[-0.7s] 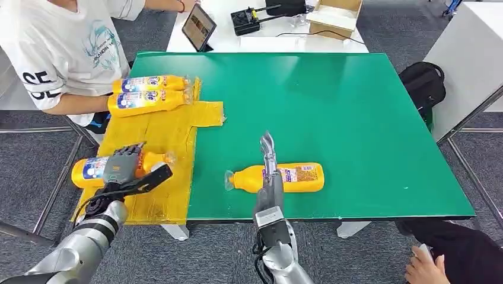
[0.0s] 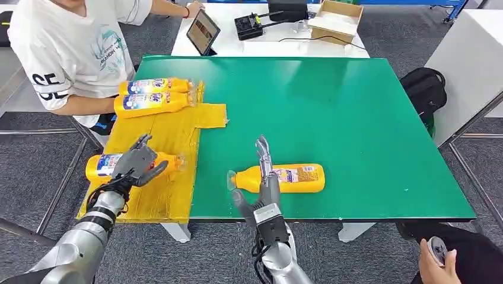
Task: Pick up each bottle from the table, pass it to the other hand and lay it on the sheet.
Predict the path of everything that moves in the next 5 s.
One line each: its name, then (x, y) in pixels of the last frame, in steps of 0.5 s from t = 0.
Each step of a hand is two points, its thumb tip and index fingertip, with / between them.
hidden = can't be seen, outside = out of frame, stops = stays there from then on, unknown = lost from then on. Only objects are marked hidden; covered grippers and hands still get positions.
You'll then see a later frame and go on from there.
orange juice bottle: (133, 166) (132, 167) (130, 168) (137, 152) (144, 118) stops
orange juice bottle: (277, 178) (277, 178) (277, 178) (277, 178) (277, 178) (277, 176) (276, 172) (273, 168) (277, 155) (285, 137) (292, 119)
left robot hand: (167, 162)/(149, 136) (151, 151)/(123, 129) (135, 139)/(96, 122) (144, 154)/(89, 131) (155, 163)/(101, 135) (165, 166)/(115, 135) (174, 168)/(127, 135) (180, 168)/(135, 134) (184, 169)/(140, 136) (186, 173)/(144, 141) (188, 177)/(147, 146)
right robot hand: (235, 191)/(260, 137) (224, 195)/(250, 141) (214, 198)/(240, 145) (260, 183)/(265, 135) (275, 186)/(277, 150) (285, 188)/(288, 153) (294, 189)/(297, 153) (296, 188)/(299, 155) (296, 182)/(305, 151) (298, 173)/(318, 141) (299, 165)/(330, 132)
human hand (white shirt) on the left: outside outside (89, 100)/(88, 112) (109, 136)/(98, 157) (111, 117)/(109, 132) (114, 109)/(111, 122) outside outside outside outside outside

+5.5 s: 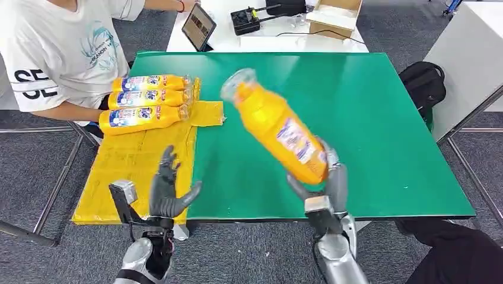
orange juice bottle: (279, 130) (218, 169) (205, 180) (207, 177) (205, 180) (199, 188) (201, 189) (195, 182) (166, 147) (150, 154) (135, 160)
left robot hand: (199, 183)/(171, 147) (216, 192)/(189, 158) (219, 194)/(206, 139) (218, 195)/(204, 140) (217, 196)/(203, 142) (218, 198)/(205, 146) (219, 198)/(211, 157) (215, 191)/(197, 163) (191, 160)/(147, 147) (175, 162)/(146, 147) (159, 165)/(144, 146)
right robot hand: (288, 177)/(318, 139) (237, 210)/(258, 169) (228, 220)/(245, 178) (230, 219)/(246, 176) (226, 220)/(241, 178) (218, 225)/(232, 183) (218, 227)/(231, 186) (217, 227)/(231, 184) (216, 221)/(238, 169) (234, 206)/(265, 157) (252, 192)/(292, 145)
human hand (operator): outside outside outside outside outside outside outside outside (497, 265)/(484, 257) (475, 262)/(457, 254) (453, 259)/(430, 251)

